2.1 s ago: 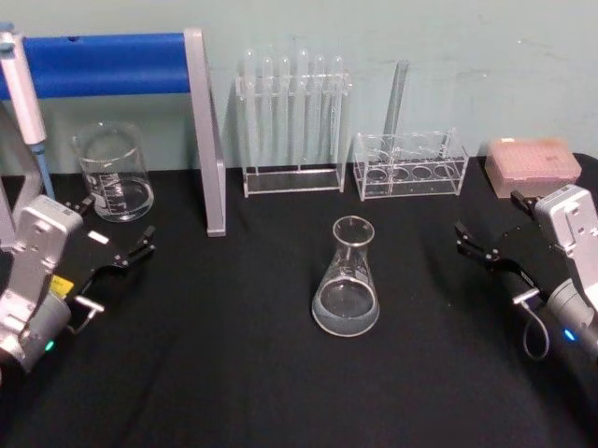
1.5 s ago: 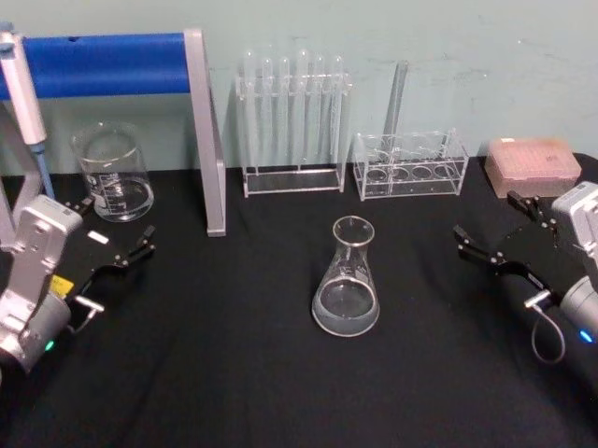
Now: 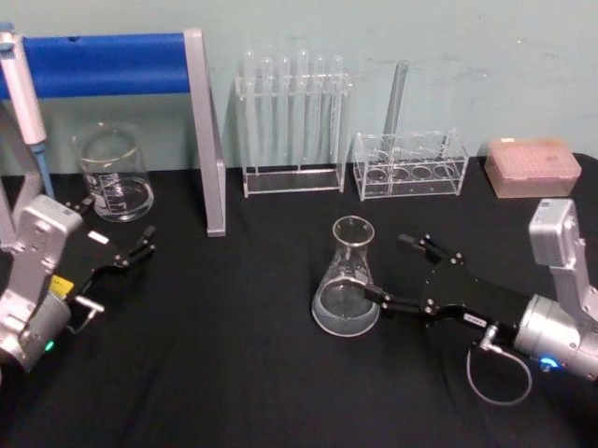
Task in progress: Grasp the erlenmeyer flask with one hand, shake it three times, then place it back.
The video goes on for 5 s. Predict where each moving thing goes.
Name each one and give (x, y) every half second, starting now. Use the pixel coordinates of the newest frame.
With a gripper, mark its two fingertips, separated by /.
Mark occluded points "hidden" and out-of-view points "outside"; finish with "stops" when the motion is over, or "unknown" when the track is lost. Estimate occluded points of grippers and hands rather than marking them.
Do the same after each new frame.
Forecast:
glass erlenmeyer flask: (347, 280) (347, 280) (347, 280) (347, 280) (347, 280) (347, 280) (347, 280) (348, 279) (345, 272) (345, 235) (366, 220)
robot's right gripper: (370, 288)/(402, 242) (350, 275)/(380, 233) (333, 268)/(362, 226) (332, 267)/(361, 226) (332, 267)/(362, 226) (334, 263)/(359, 228) (340, 255)/(353, 236) (340, 255)/(353, 236) (337, 252)/(351, 234) (337, 198)/(357, 181) (366, 185)/(391, 173)

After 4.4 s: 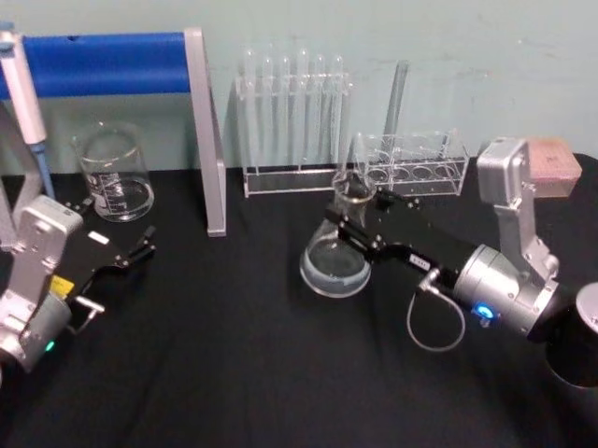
glass erlenmeyer flask: (340, 239) (363, 219) (366, 225) (329, 234) (297, 244) (381, 218) (435, 208) (381, 219) (338, 227) (354, 224) (431, 212)
robot's right gripper: (335, 207)/(354, 190) (361, 185)/(385, 171) (371, 187)/(397, 176) (314, 202)/(339, 187) (283, 214)/(306, 197) (378, 182)/(404, 170) (452, 174)/(480, 166) (377, 182)/(403, 170) (297, 208)/(320, 191) (356, 184)/(381, 170) (441, 178)/(468, 168)

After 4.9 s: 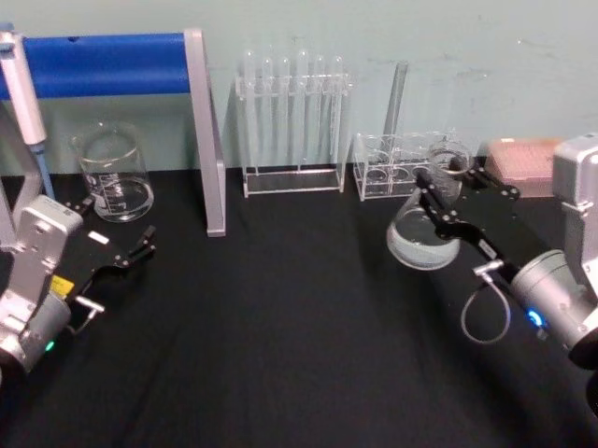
glass erlenmeyer flask: (432, 211) (428, 216) (323, 239) (328, 238) (426, 217) (409, 216) (369, 222) (325, 235) (324, 249) (324, 266) (323, 283)
robot's right gripper: (429, 177)/(456, 167) (423, 182)/(450, 172) (317, 207)/(340, 191) (325, 205)/(348, 189) (426, 183)/(453, 173) (451, 177)/(478, 168) (350, 191)/(374, 177) (314, 203)/(336, 186) (318, 223)/(338, 205) (316, 246)/(335, 227) (314, 258)/(331, 239)

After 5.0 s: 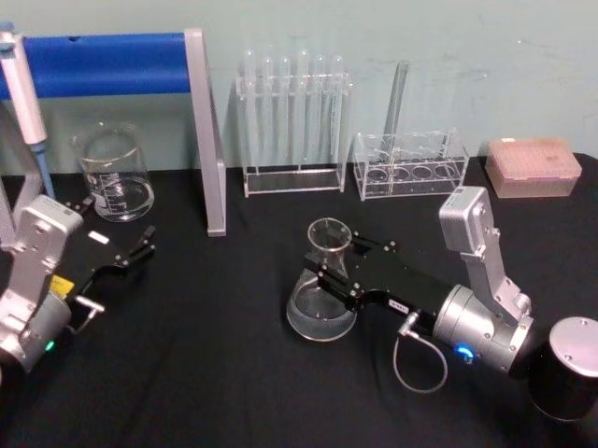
robot's right gripper: (314, 258)/(331, 239) (313, 261)/(330, 242) (313, 265)/(330, 246) (314, 270)/(331, 250) (315, 272)/(332, 252) (316, 272)/(332, 252) (315, 272)/(332, 253) (309, 281)/(338, 247) (306, 285)/(343, 242) (307, 283)/(344, 241) (322, 290)/(359, 248)

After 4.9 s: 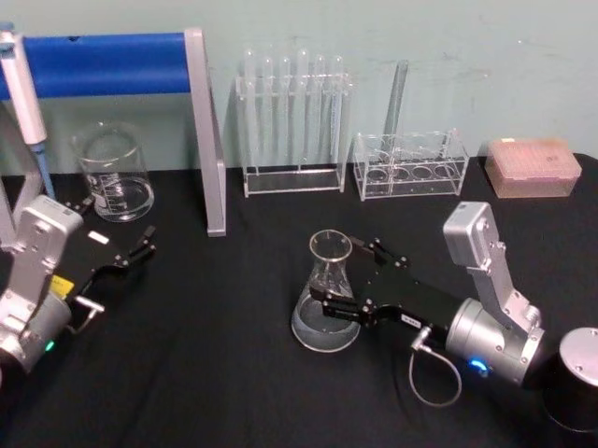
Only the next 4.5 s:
robot's right gripper: (318, 288)/(356, 246) (356, 288)/(395, 248) (413, 234)/(463, 209) (433, 222)/(487, 208) (432, 231)/(485, 218) stops

